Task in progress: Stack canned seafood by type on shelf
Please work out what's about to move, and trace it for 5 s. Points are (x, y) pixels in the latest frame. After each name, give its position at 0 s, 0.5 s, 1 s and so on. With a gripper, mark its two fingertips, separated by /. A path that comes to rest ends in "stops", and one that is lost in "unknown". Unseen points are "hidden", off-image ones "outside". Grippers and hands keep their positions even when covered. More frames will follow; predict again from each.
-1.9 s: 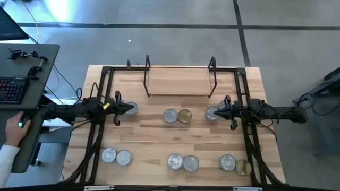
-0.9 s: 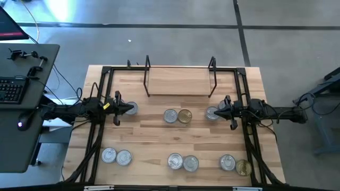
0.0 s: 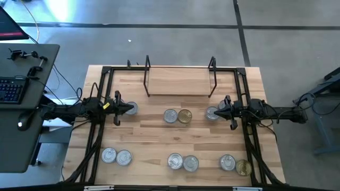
silver can: (212, 114) (212, 114) (212, 114) (212, 114) (212, 114) (211, 114) hidden hidden (207, 119) stops
robot's right gripper: (214, 113)/(214, 113) (217, 95)/(217, 95) (209, 112)/(209, 112) (206, 113)/(207, 110) (206, 116)/(208, 111) (206, 119)/(207, 116) (209, 123)/(209, 122) (208, 121)/(211, 116) (202, 129)/(204, 123) (202, 127)/(205, 121) (206, 124)/(206, 124)

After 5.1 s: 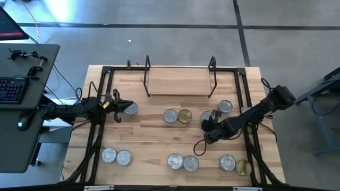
silver can: (207, 118) (200, 119) (198, 120) (198, 122) (200, 121) (199, 117) (197, 117) (194, 110) hidden hidden hidden
robot's right gripper: (205, 124)/(205, 124) (198, 122)/(198, 122) (198, 124)/(198, 124) (199, 128)/(199, 127) (200, 128)/(201, 124) (201, 123)/(201, 122) (197, 124)/(197, 124) (194, 116)/(194, 116) (190, 98)/(190, 98) (196, 83)/(196, 83) (199, 80)/(199, 80)

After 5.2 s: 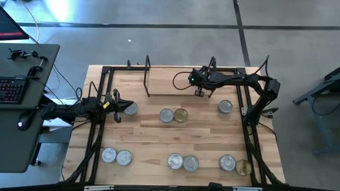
gold can: (181, 115) (181, 115) (181, 115) (181, 115) (181, 115) (181, 115) (181, 115) (182, 114) (183, 114) (182, 97) (180, 76)
robot's left gripper: (133, 102)/(133, 102) (133, 102)/(133, 102) (133, 103)/(133, 103) (136, 106)/(136, 106) (143, 109)/(143, 109) (148, 111)/(148, 111) stops
robot's right gripper: (200, 80)/(200, 80) (198, 81)/(200, 76) (177, 101)/(178, 98) (179, 129)/(179, 126) (198, 129)/(199, 127) (205, 124)/(207, 120) (185, 127)/(185, 121) (184, 121)/(184, 119) (186, 120)/(186, 120) (179, 108)/(179, 108) (177, 81)/(177, 81)

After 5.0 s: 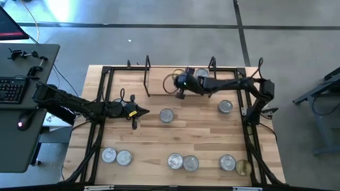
robot's left gripper: (150, 111)/(150, 111) (150, 111)/(150, 111) (150, 112)/(150, 112) (149, 113)/(149, 113) (149, 115)/(149, 115) (146, 120)/(146, 120) (130, 116)/(130, 116) (119, 108)/(120, 109) (119, 106)/(123, 109) (120, 109)/(123, 111) (126, 116)/(126, 116)
robot's right gripper: (177, 81)/(177, 81) (176, 80)/(176, 80) (176, 80)/(177, 78) (163, 92)/(164, 89) (154, 120)/(154, 117) (160, 113)/(160, 110) (158, 121)/(158, 118) (163, 121)/(164, 118) (165, 121)/(166, 117) (165, 121)/(166, 117) (167, 126)/(168, 122)

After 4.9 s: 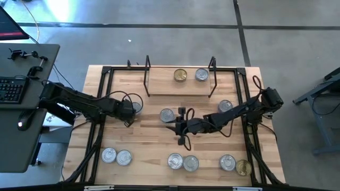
silver can with blue label: hidden (136, 114) (148, 128) (152, 131) (152, 134) (153, 133) (155, 132) (157, 127) (159, 119) (163, 107) (164, 97)
robot's left gripper: (125, 115)/(125, 115) (130, 125)/(130, 125) (146, 135)/(146, 135) (152, 131)/(152, 131) (153, 128)/(153, 128) (146, 139)/(146, 139) (153, 136)/(152, 139) (156, 131)/(156, 131) (159, 128)/(159, 128) (153, 122)/(153, 122) (137, 110)/(137, 110)
robot's right gripper: (166, 125)/(166, 122) (174, 129)/(174, 125) (169, 133)/(168, 130) (160, 133)/(157, 124) (161, 133)/(159, 124) (162, 136)/(162, 126) (163, 141)/(161, 131) (165, 136)/(162, 128) (162, 129)/(160, 121) (164, 125)/(163, 121) (164, 93)/(164, 89)

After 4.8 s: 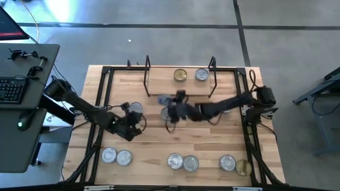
silver can with blue label: (165, 100) (163, 92) (161, 83) (161, 85) (161, 86) (162, 88) (161, 86) (161, 86) (161, 84) (161, 81) (162, 81)
robot's left gripper: (142, 113)/(142, 113) (135, 110)/(135, 110) (136, 120)/(136, 120) stops
robot's right gripper: (166, 103)/(167, 99) (162, 83)/(163, 79) (162, 86)/(163, 81) (161, 91)/(162, 84) (160, 93)/(161, 85) (162, 93)/(162, 91) (156, 83)/(156, 82) (161, 86)/(161, 85) (161, 85)/(161, 85) (162, 76)/(162, 76) (166, 88)/(166, 88)

